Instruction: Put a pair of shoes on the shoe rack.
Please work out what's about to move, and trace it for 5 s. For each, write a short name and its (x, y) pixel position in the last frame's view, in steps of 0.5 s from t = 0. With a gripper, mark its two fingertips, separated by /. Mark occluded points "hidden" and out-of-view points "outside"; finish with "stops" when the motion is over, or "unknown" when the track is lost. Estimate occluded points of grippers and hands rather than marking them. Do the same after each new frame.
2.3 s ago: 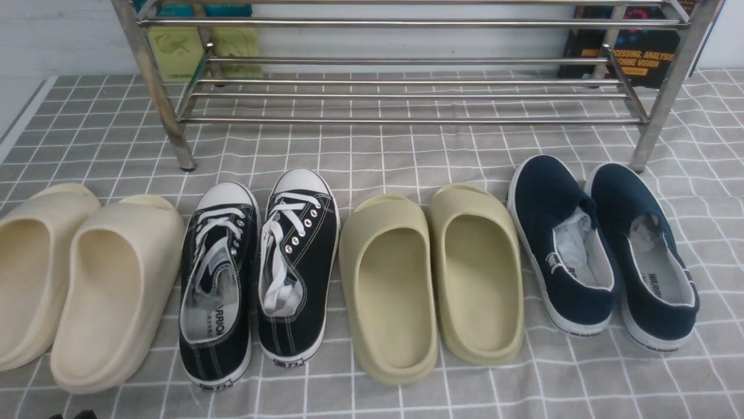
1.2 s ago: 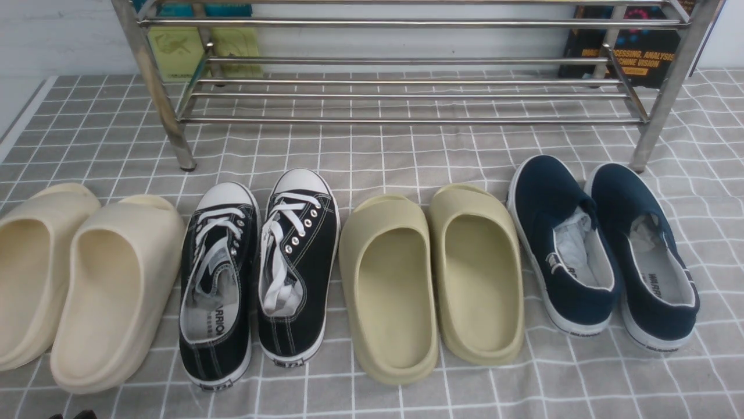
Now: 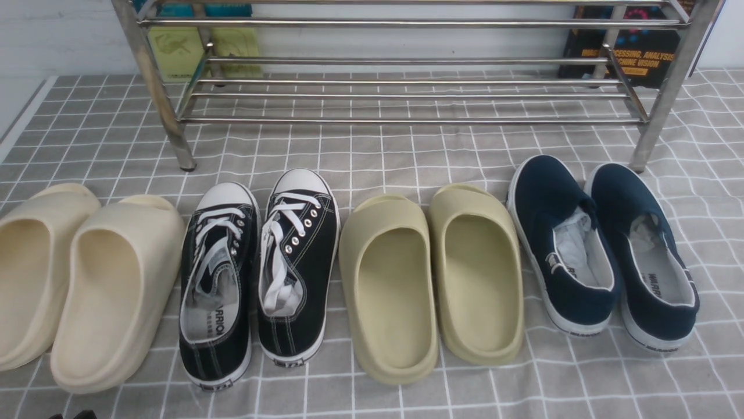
navy slip-on shoe: (563, 243) (563, 243) (563, 243) (563, 243) (560, 243) (569, 235) (559, 193) (530, 130) (507, 80) stops
robot's right gripper: outside outside outside (673, 250)/(708, 249) (535, 274)/(579, 264) (541, 272)/(545, 271) (547, 181)/(551, 180) (497, 105)/(501, 104) (483, 85)/(506, 79) (569, 32)/(622, 17) (625, 275)/(676, 265)

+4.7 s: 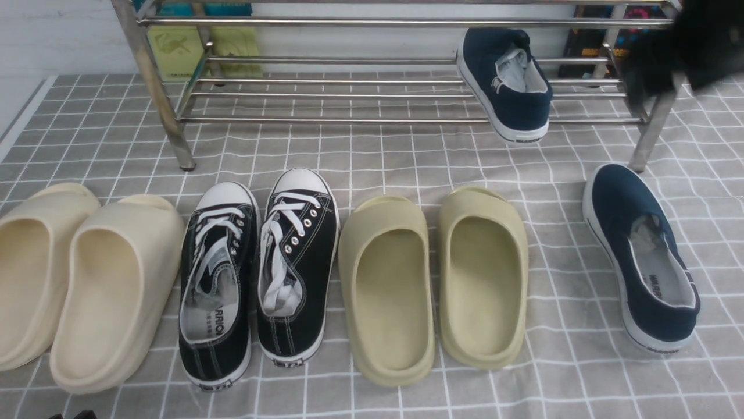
navy slip-on shoe: (643, 255) (645, 256) (646, 202) (626, 109) (594, 81) (589, 76) (588, 76) (580, 75) (572, 75) stops
robot's right gripper: (627, 98)/(683, 84) (610, 281)/(642, 275) (653, 223)/(655, 223) (598, 114)/(600, 113) (572, 90)/(580, 87) (600, 75)/(639, 62) (656, 87)/(665, 84) (627, 138)/(627, 138) (591, 140)/(615, 132) outside outside

